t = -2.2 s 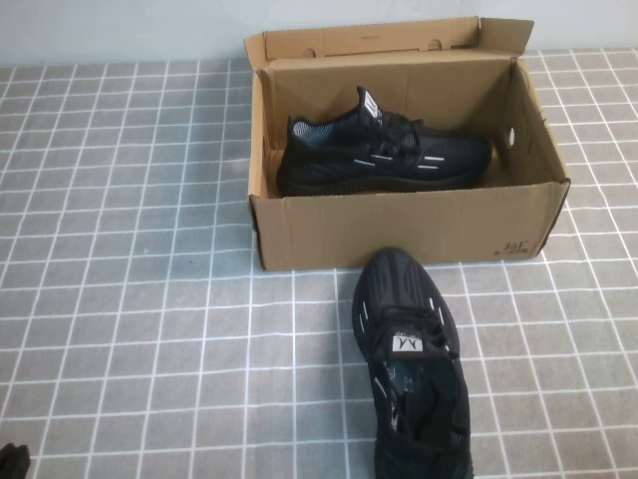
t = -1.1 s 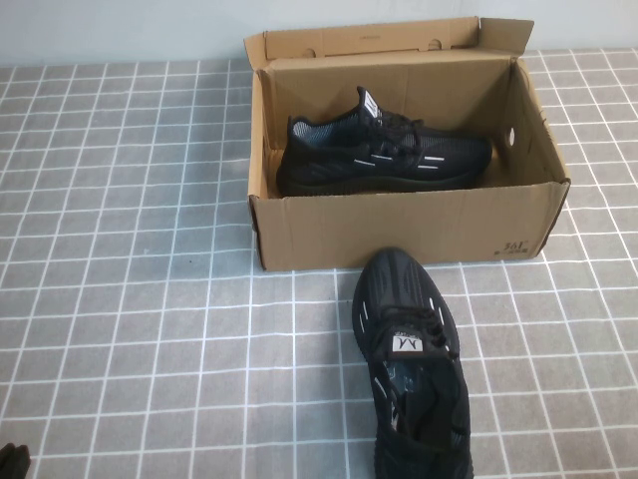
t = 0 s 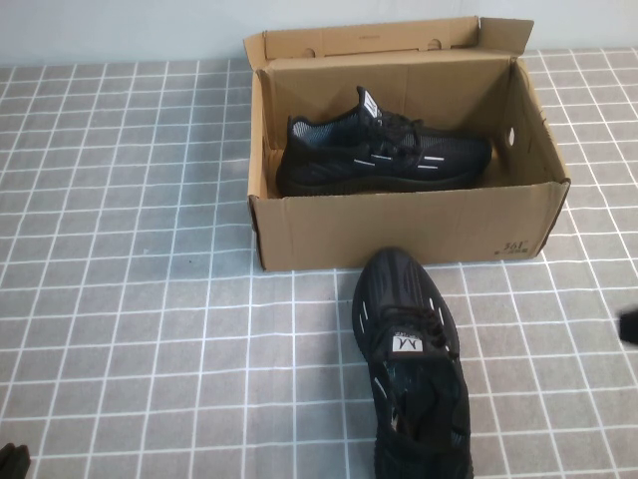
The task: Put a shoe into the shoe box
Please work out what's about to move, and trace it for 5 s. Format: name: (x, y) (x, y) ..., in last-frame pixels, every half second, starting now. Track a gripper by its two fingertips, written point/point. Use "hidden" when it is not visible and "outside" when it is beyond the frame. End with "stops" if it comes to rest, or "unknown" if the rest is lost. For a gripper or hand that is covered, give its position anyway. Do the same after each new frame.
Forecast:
black sneaker: (414, 374) (414, 374) (414, 374) (415, 375) (438, 365) (475, 347) (462, 357) (457, 353) (458, 337) (455, 292) (445, 205)
robot's left gripper: (17, 455)/(17, 455) (17, 455)/(17, 455) (17, 455)/(17, 455) (17, 455)/(17, 455) (17, 455)/(17, 455) (17, 455)/(17, 455) (6, 414)/(6, 414) outside (149, 269)/(149, 269) (253, 165)/(253, 165) (279, 101)/(279, 101)
robot's right gripper: (623, 334)/(623, 334) (418, 339)/(422, 329) (411, 369)/(405, 318) (400, 361)/(397, 322) (452, 276)/(452, 274) (455, 242)/(455, 239) (442, 263)/(442, 261) (441, 262)/(441, 259) (441, 260)/(441, 258) (465, 191)/(465, 189) (427, 125)/(427, 123)

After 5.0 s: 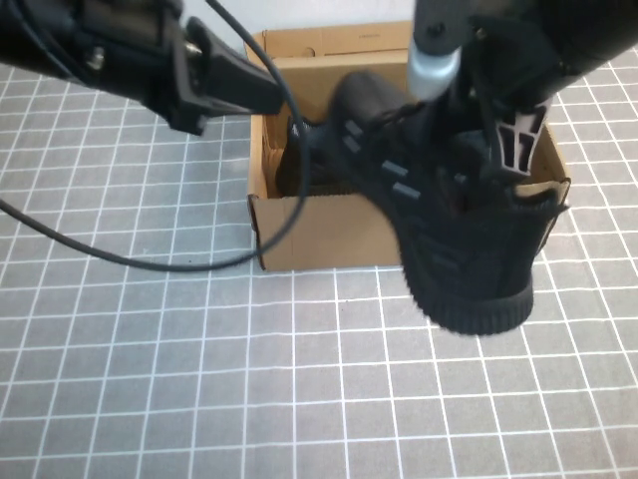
black sneaker: (445, 205) (441, 231) (441, 225) (445, 214) (435, 197) (408, 168) (410, 128) (405, 126) (401, 145) (405, 164) (413, 162)
robot's left gripper: (279, 101)/(279, 101) (323, 132)/(332, 169) (362, 130)/(368, 185) (401, 175)/(402, 226) (401, 197)/(402, 201) (388, 122)/(388, 125) (403, 74)/(403, 76) (394, 101)/(395, 103) (395, 128)/(395, 130) (403, 157)/(404, 159) (414, 147)/(415, 149)
robot's right gripper: (427, 125)/(427, 123) (406, 148)/(405, 145) (394, 149)/(393, 147) (395, 153)/(394, 151) (415, 155)/(414, 143) (550, 26)/(566, 3) outside outside outside outside outside

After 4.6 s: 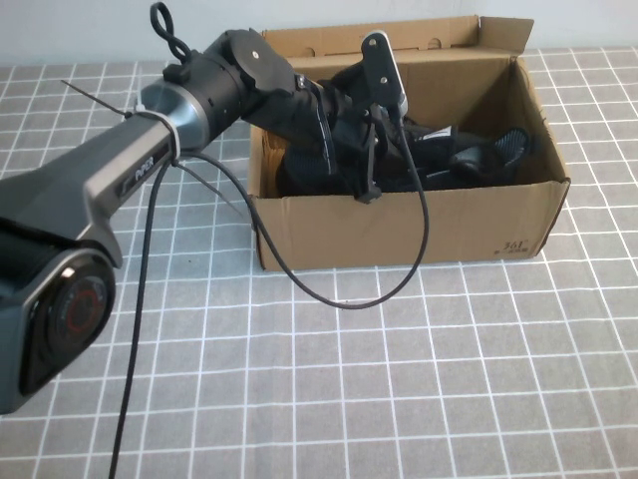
black sneaker: (407, 169) (414, 160) (415, 149) (407, 148) (407, 171) (410, 175) (407, 177) stops
robot's left gripper: (406, 159)/(407, 161) (418, 136)/(419, 138) (422, 131)/(422, 132) (409, 142)/(410, 144) (412, 164)/(412, 165) (413, 179)/(415, 182) (416, 73)/(440, 101) (388, 43)/(396, 52) (355, 67)/(376, 84) (302, 51)/(312, 59) (243, 30)/(243, 30)
robot's right gripper: outside outside outside outside outside outside outside outside (635, 182)/outside (463, 126)/(502, 118) (429, 182)/(463, 178)

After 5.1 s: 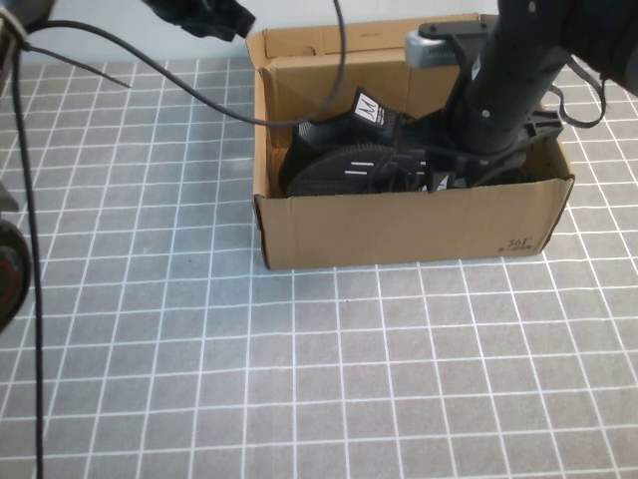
robot's left gripper: (232, 27)/(232, 27) (230, 41)/(230, 41) (234, 40)/(234, 40) (234, 40)/(234, 40) (234, 40)/(234, 40) (239, 39)/(239, 39) (245, 38)/(245, 38) (253, 45)/(253, 45) outside outside outside
robot's right gripper: (426, 189)/(460, 187) (418, 182)/(451, 182) (421, 199)/(451, 201) (426, 205)/(432, 205) (433, 163)/(435, 163) (436, 156)/(438, 156) (423, 156)/(454, 154) (471, 105)/(480, 103) (589, 29)/(589, 29) outside outside

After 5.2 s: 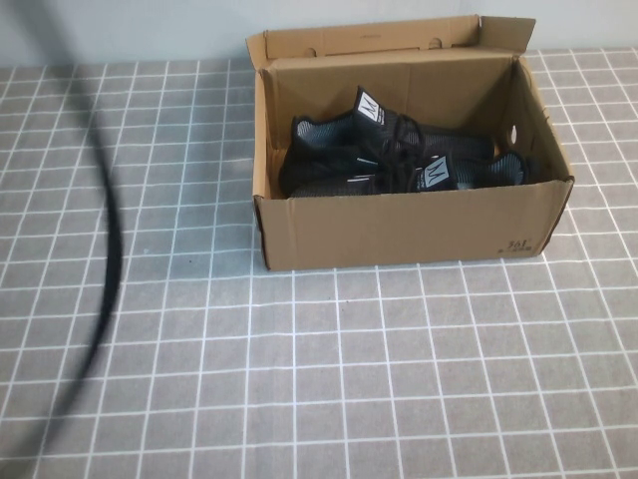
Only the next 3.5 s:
robot's left gripper: outside outside (56, 429)/(56, 429) outside outside stops

